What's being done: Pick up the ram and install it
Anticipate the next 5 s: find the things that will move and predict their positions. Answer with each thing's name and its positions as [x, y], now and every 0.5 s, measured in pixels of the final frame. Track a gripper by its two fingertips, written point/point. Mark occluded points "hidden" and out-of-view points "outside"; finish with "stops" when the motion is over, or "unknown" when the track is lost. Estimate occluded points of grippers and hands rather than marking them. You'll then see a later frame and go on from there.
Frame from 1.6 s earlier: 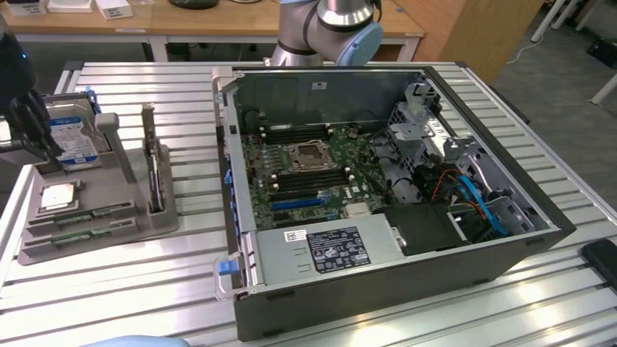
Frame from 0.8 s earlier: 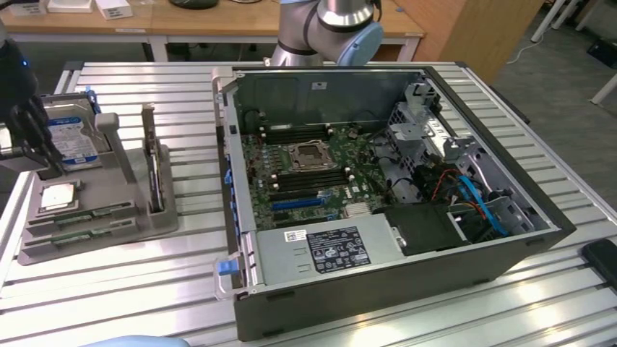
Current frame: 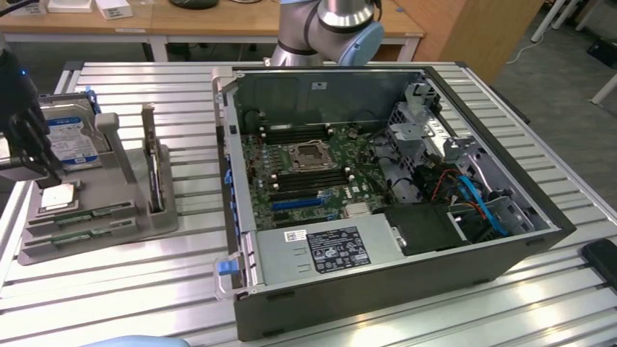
gripper: [50, 171]/[49, 185] [51, 176]/[50, 191] [53, 182]/[52, 197] [55, 188]/[54, 203] [57, 194]/[56, 209] [59, 200]/[59, 215] [62, 205]/[61, 220] [63, 208]/[62, 223] [63, 209]/[63, 224] stops

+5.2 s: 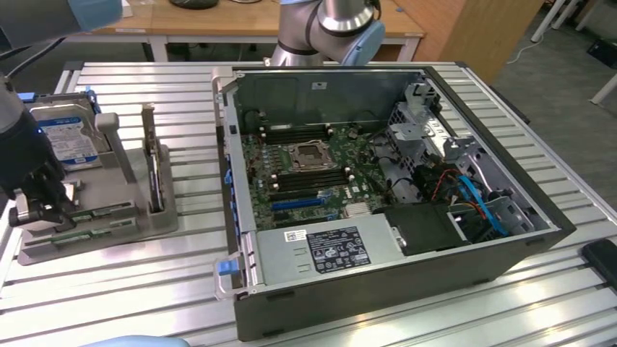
gripper: [65, 214]/[65, 228] [67, 217]/[66, 231] [69, 220]/[68, 234] [71, 222]/[70, 237] [71, 222]/[70, 237] [71, 222]/[71, 237] [72, 223]/[72, 237] [73, 223]/[73, 238] stops

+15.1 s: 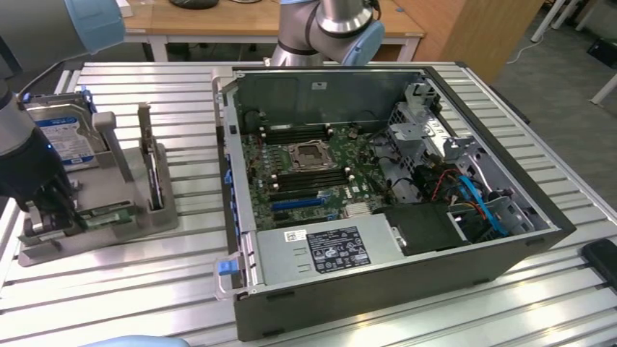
green RAM stick: [73, 227] [71, 224] [70, 223] [68, 221] [66, 217] [64, 214] [61, 211] [59, 208] [56, 203] [53, 199] [50, 194]
gripper: [74, 229]/[74, 231] [73, 227]/[73, 229] [71, 225]/[71, 227] [69, 222]/[69, 225] [67, 219]/[67, 222] [65, 216]/[64, 219] [62, 214]/[62, 215] [58, 209]/[58, 211] [55, 205]/[55, 206] [51, 199]/[50, 201] [46, 194]/[46, 196]

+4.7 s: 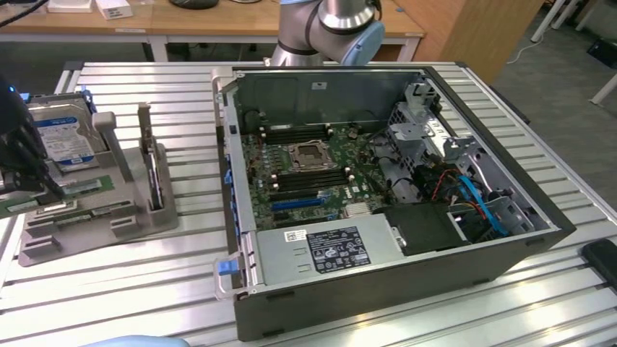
green RAM stick: [52, 197] [49, 193] [46, 188] [43, 184] [40, 180] [38, 179] [37, 177] [34, 175] [31, 172] [28, 168] [23, 161]
gripper: [49, 197]/[49, 199] [44, 192]/[44, 194] [40, 187]/[40, 189] [37, 183]/[36, 185] [35, 180]/[34, 182] [33, 179]/[33, 181] [32, 178]/[31, 180] [29, 175]/[28, 177] [25, 171]/[24, 173] [21, 165]/[20, 168] [16, 160]/[15, 162]

